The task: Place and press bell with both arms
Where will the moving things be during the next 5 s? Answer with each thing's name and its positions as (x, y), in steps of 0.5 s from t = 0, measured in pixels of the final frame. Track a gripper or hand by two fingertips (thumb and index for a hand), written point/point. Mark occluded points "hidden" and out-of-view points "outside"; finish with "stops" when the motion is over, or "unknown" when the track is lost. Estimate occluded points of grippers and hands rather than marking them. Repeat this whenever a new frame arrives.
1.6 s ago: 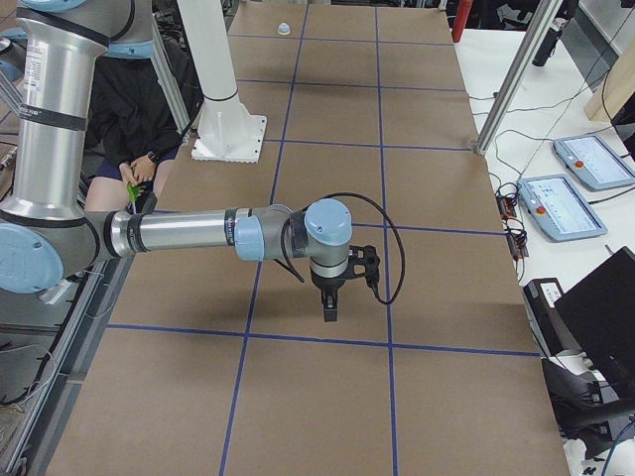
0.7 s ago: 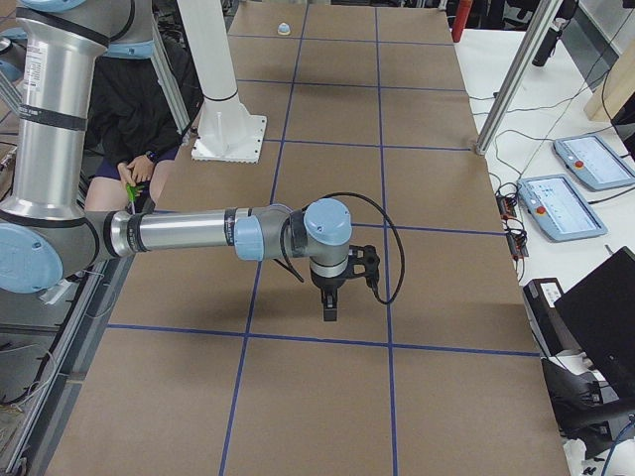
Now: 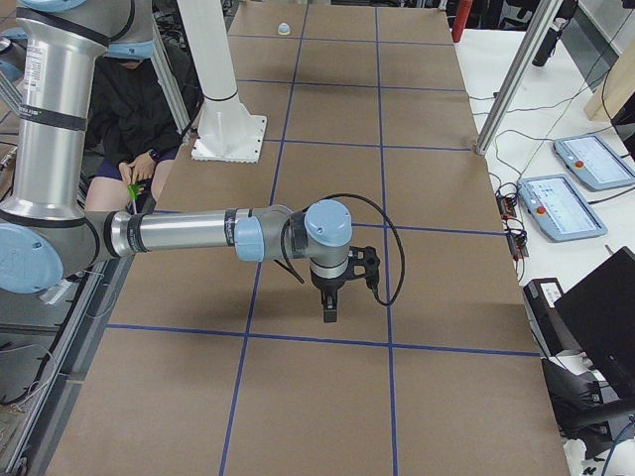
robot's left gripper: outside/(342, 0) outside/(341, 2) (333, 5)/(329, 13) (310, 13)/(306, 21) (298, 19)/(293, 25) (291, 25)/(287, 31) (286, 31)/(281, 38) (282, 31)/(278, 38) stops

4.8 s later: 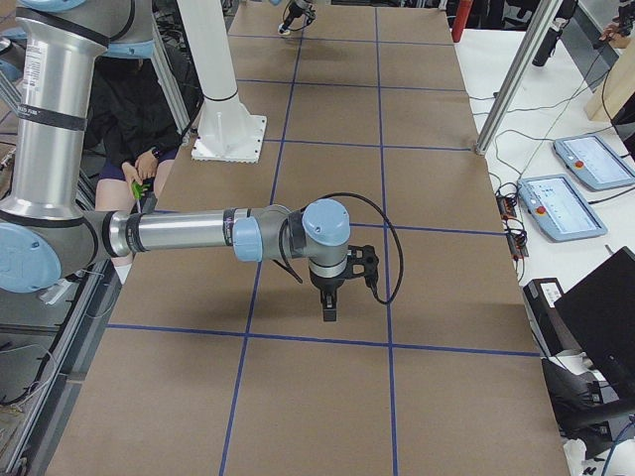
small blue and white bell: (284, 29) (284, 29) (284, 29) (284, 28) (284, 27) (285, 26) (293, 31) (311, 40) (331, 50) (350, 68) (364, 90)
robot's left gripper: (279, 32)/(274, 39) (277, 31)/(272, 38) (278, 32)/(273, 39) (278, 33)/(274, 39) (277, 34)/(274, 39) (277, 32)/(273, 36) (286, 36)/(282, 41) (304, 46)/(300, 51) (324, 55)/(321, 60) (344, 64)/(342, 70) (359, 90)/(360, 98)

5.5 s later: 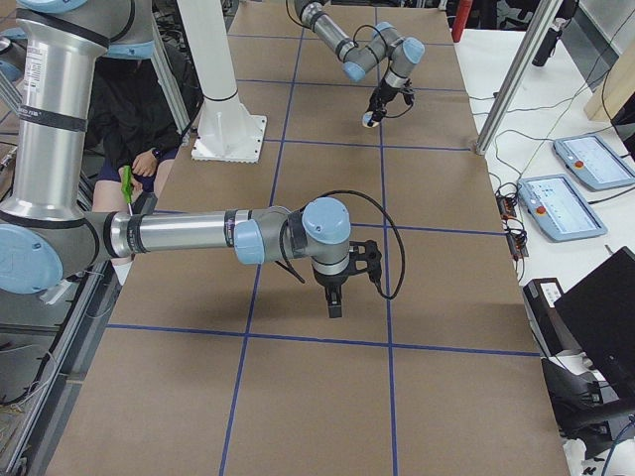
small blue and white bell: (370, 120) (365, 133) (366, 139) stops
robot's left gripper: (363, 118)/(365, 128) (358, 134)/(361, 144) (358, 134)/(361, 147) (371, 121)/(375, 134) (385, 90)/(389, 102) (392, 60)/(393, 70) (386, 34)/(381, 43) (369, 7)/(364, 16) outside stops
robot's right gripper: (333, 277)/(336, 311) (333, 277)/(336, 310) (333, 276)/(336, 310) (340, 267)/(345, 300) (365, 223)/(375, 252) (381, 168)/(392, 193) (383, 134)/(390, 155) (388, 108)/(392, 126) (382, 103)/(385, 116) (371, 121)/(371, 124) (371, 131)/(371, 131)

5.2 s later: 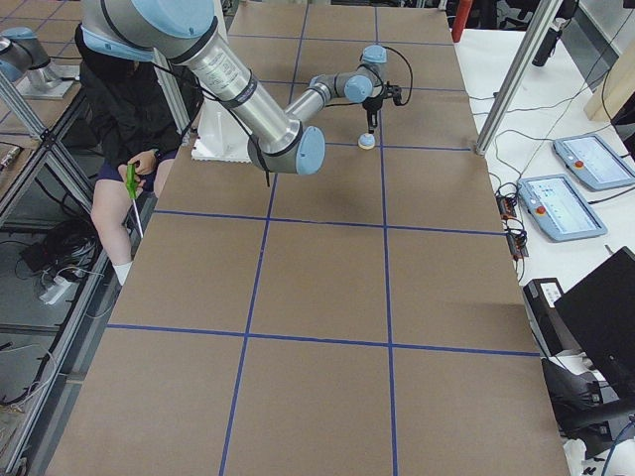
green-handled reacher tool: (134, 200) (133, 203) (132, 205) (124, 216) (115, 229) (111, 239) (121, 231) (101, 212) (81, 193) (64, 182) (64, 154)
hand on the left: (139, 179)/(135, 185) (137, 179)/(137, 185) (134, 178)/(139, 185) (134, 175)/(135, 183) (134, 173)/(131, 180) (134, 171)/(127, 178) (135, 174)/(128, 180) (133, 176)/(125, 180) (131, 178)/(123, 181) (130, 175)/(120, 178) (130, 169)/(124, 177)
hand on the right: (129, 162)/(135, 173) (129, 162)/(135, 172) (130, 162)/(136, 172) (131, 163)/(137, 173) (133, 165)/(137, 175) (134, 167)/(138, 177) (135, 168)/(139, 179) (135, 170)/(138, 181) stops
robot's right gripper: (371, 133)/(371, 133) (368, 135)/(368, 135) (366, 135)/(366, 135) (370, 128)/(370, 128) (384, 119)/(385, 128) (405, 142)/(412, 161) (427, 186)/(440, 210) (397, 255)/(410, 285) (360, 274)/(369, 306) (358, 269)/(366, 301) (357, 269)/(365, 301)

